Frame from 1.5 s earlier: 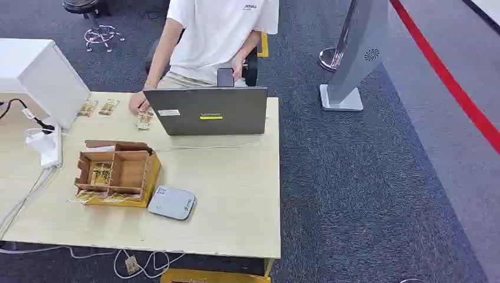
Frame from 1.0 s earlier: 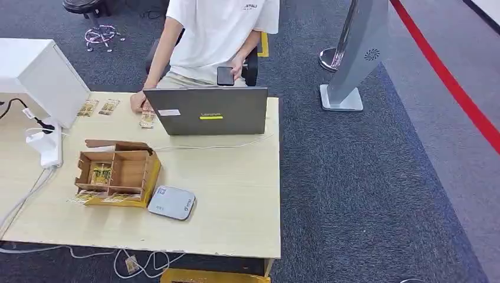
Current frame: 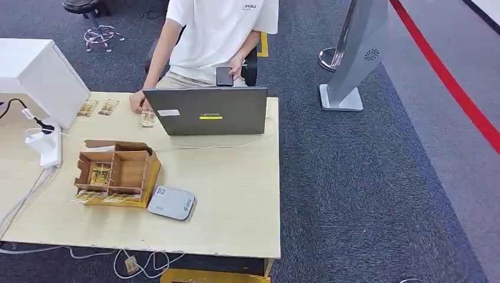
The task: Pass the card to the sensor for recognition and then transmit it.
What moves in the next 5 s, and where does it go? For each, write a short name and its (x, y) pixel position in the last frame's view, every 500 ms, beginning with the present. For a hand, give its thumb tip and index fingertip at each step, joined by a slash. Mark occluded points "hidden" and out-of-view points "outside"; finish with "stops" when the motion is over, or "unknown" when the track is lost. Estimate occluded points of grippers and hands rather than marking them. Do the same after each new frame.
gold printed card: (148, 117) (129, 116) (110, 115) (75, 120) (63, 113) (60, 114) (61, 113) (83, 111) (107, 98) (129, 98) (159, 136)
robot hand: outside outside outside outside outside outside outside (40, 125)/(28, 84) (110, 102)/(100, 78) (128, 102)/(127, 96) (157, 141)/(157, 134)
human hand on the left: (145, 108)/(140, 113) (127, 107)/(121, 112) (109, 106)/(102, 112) (80, 110)/(80, 115) (71, 104)/(71, 111) (68, 105)/(69, 111) (68, 105)/(67, 111) (81, 107)/(75, 112) (107, 89)/(97, 95) (134, 72)/(131, 82) (162, 70)/(157, 78)

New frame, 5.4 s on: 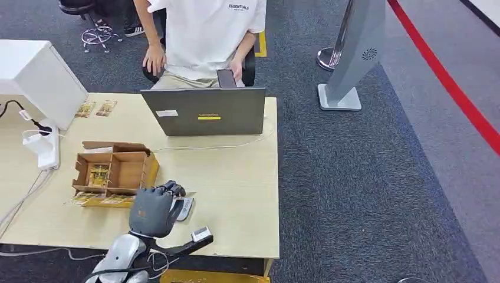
gold printed card: (182, 195) (170, 197) (167, 199) (169, 201) (162, 172) (119, 98) (115, 70) (123, 80) (131, 95) (139, 110) (143, 111)
robot hand: (180, 199)/(182, 192) (171, 201)/(172, 193) (169, 203)/(170, 195) (170, 205)/(171, 197) (161, 176)/(162, 169) (116, 102)/(115, 94) (112, 75)/(111, 65) (131, 97)/(132, 77) (152, 128)/(156, 96) (173, 159)/(180, 115) (155, 223)/(158, 181)
human hand on the left: (164, 65)/(159, 74) (204, 41)/(205, 46) (204, 35)/(207, 42) (205, 34)/(209, 41) (210, 34)/(214, 40) (209, 35)/(211, 40) (179, 47)/(186, 54) (160, 65)/(166, 72) (146, 85)/(149, 90) (133, 104)/(131, 109) (135, 104)/(133, 109)
human hand on the right: (235, 79)/(227, 78) (232, 79)/(225, 81) (230, 78)/(224, 81) (228, 78)/(224, 82) (230, 79)/(225, 83) (231, 80)/(224, 83) (231, 80)/(224, 83) (230, 80)/(224, 83) (229, 80)/(224, 83) (229, 80)/(223, 83) (219, 82)/(216, 85)

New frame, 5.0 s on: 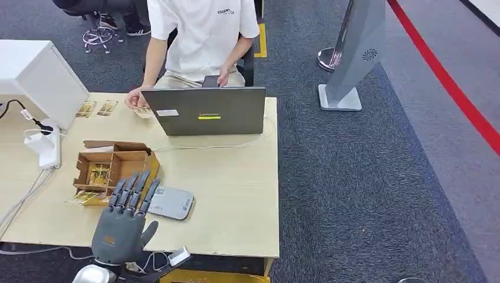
gold printed card: (143, 111) (145, 110) (146, 110) (146, 112) (147, 113) (150, 112) (154, 112) (155, 112) (155, 112) (155, 112) hidden
gold printed card: (116, 199) (116, 199) (116, 199) (116, 199) (116, 199) (116, 199) (116, 198) (120, 194) (124, 169) (126, 129) (112, 102)
robot hand: (155, 223)/(158, 181) (121, 218)/(118, 176) (108, 214)/(102, 172) (110, 210)/(104, 168) (111, 206)/(105, 165) (114, 205)/(109, 166) (113, 201)/(112, 181) (115, 197)/(116, 189) (117, 173)/(118, 165) (116, 134)/(118, 127) (103, 105)/(104, 98)
human hand on the left: (135, 104)/(133, 109) (136, 103)/(135, 108) (137, 103)/(137, 109) (137, 103)/(139, 110) (137, 102)/(140, 111) (143, 106)/(142, 113) (140, 103)/(140, 111) (137, 100)/(140, 109) (129, 99)/(134, 108) (115, 97)/(121, 106) (110, 94)/(110, 102)

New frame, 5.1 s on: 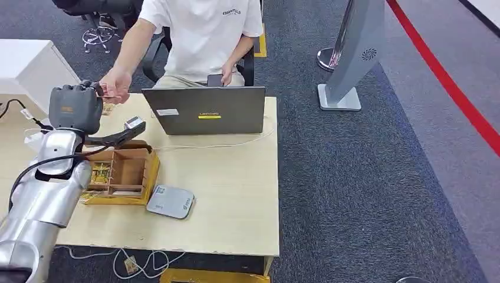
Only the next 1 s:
gold printed card: (109, 97) (123, 108) (127, 113)
robot hand: (100, 100)/(101, 92) (109, 120)/(102, 73) outside
human hand on the left: (110, 94)/(108, 101) (126, 103)/(113, 104) (129, 106)/(118, 109)

